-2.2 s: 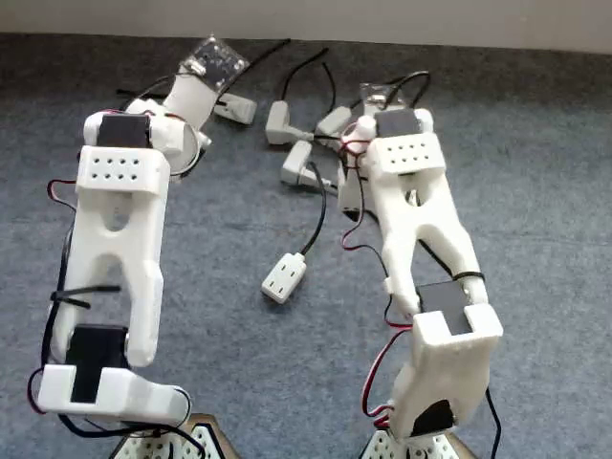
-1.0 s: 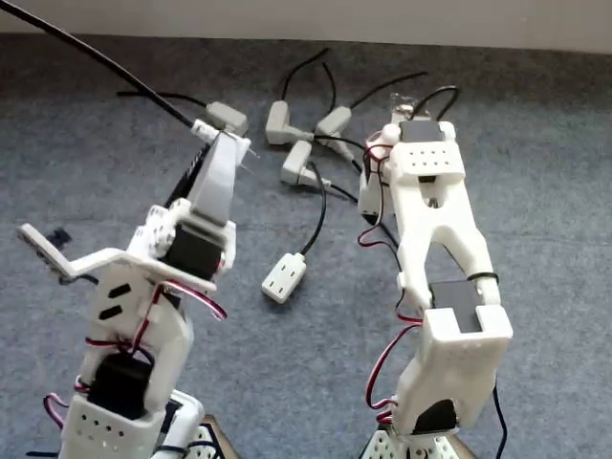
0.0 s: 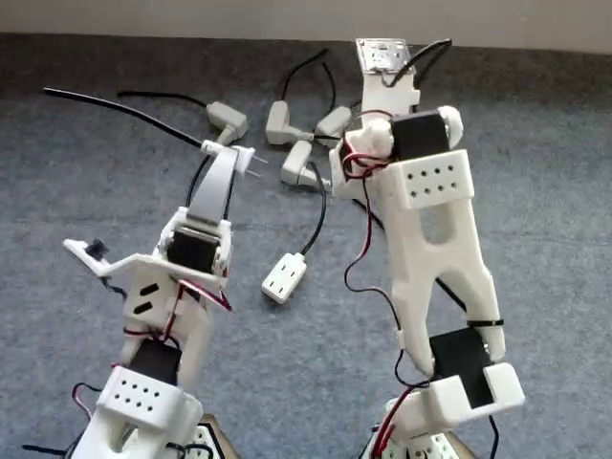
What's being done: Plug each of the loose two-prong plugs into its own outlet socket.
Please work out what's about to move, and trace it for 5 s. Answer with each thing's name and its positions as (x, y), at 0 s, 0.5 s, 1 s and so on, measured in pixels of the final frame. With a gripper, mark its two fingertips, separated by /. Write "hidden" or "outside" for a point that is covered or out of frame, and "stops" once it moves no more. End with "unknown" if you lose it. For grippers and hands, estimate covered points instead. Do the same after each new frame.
white two-prong plug with black cord: (231, 156) (252, 155) (262, 166) (272, 177) (279, 180) (266, 195) (247, 235) (248, 261) (260, 272) (264, 278) (264, 278)
left gripper: (228, 158)/(230, 148) (251, 157)/(254, 147) (262, 170)/(269, 163) (271, 182)/(281, 180) (276, 183)/(286, 184) (264, 195)/(275, 197) (247, 233)/(259, 240) (249, 257)/(262, 266) (263, 265)/(275, 278) (268, 269)/(279, 283) (267, 270)/(278, 284)
right gripper: (381, 203)/(392, 201) (343, 233)/(354, 228) (343, 223)/(354, 218) (359, 202)/(370, 198) (397, 201)/(408, 199) (437, 219)/(448, 219) (438, 250)/(450, 250) (439, 263)/(450, 263) stops

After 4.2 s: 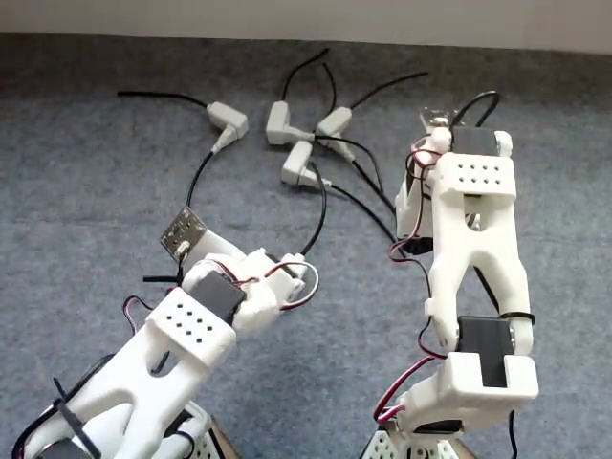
white two-prong plug with black cord: (265, 277) (264, 278) (264, 279) (261, 280) (250, 285) (238, 291) (222, 299) (211, 296) (206, 295) stops
white outlet socket with black cord: (284, 277) (284, 277) (283, 277) (281, 279) (270, 289) (259, 299) (243, 309) (234, 310) stops
left gripper: (269, 269)/(279, 283) (268, 269)/(278, 284) (267, 270)/(277, 284) (264, 272)/(275, 286) (252, 280)/(265, 293) (241, 288)/(256, 299) (224, 298)/(240, 306) (210, 297)/(229, 305) (186, 287)/(215, 298) (178, 277)/(206, 295) (187, 268)/(206, 297)

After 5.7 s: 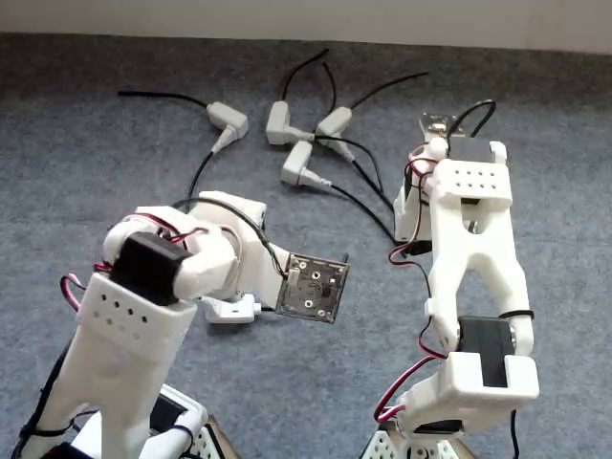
white two-prong plug with black cord: (205, 297) (205, 297) (204, 298) (204, 300) (207, 291) (216, 253) (223, 196) (202, 175) (199, 177) stops
white outlet socket with black cord: (232, 308) (232, 308) (232, 309) (232, 311) (234, 303) (245, 262) (254, 199) (238, 171) (230, 176) (223, 181) (219, 184)
left gripper: (201, 256)/(206, 298) (216, 274)/(217, 312) (229, 289)/(226, 321) (231, 296)/(225, 333) (238, 290)/(239, 323) (249, 250)/(254, 280) (250, 190)/(262, 219) (232, 158)/(252, 183) (223, 145)/(252, 168) (213, 132)/(252, 153) (197, 135)/(248, 156)

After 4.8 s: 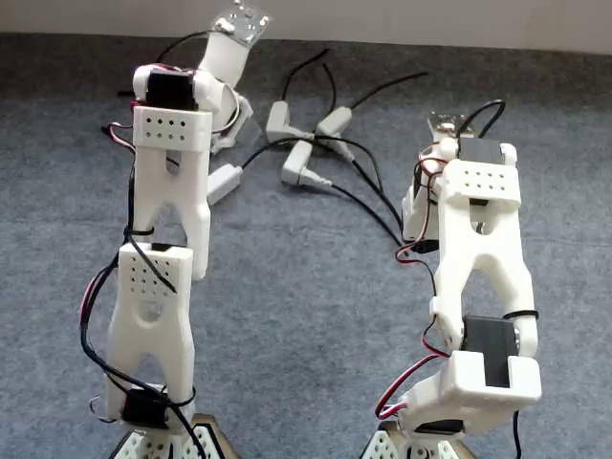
left gripper: (208, 124)/(252, 144) (180, 151)/(240, 173) (153, 178)/(228, 202) (134, 262)/(213, 285) (144, 282)/(219, 302) (184, 279)/(244, 279) (208, 306)/(250, 311) (185, 306)/(204, 307) (172, 320)/(182, 320) stops
right gripper: (444, 264)/(455, 264) (436, 249)/(448, 249) (429, 234)/(440, 234) (447, 212)/(459, 212) (447, 260)/(459, 258) (432, 304)/(444, 302) (426, 312)/(437, 309) (445, 320)/(456, 322) (431, 324)/(443, 325) (428, 333)/(440, 334) (428, 333)/(440, 334)

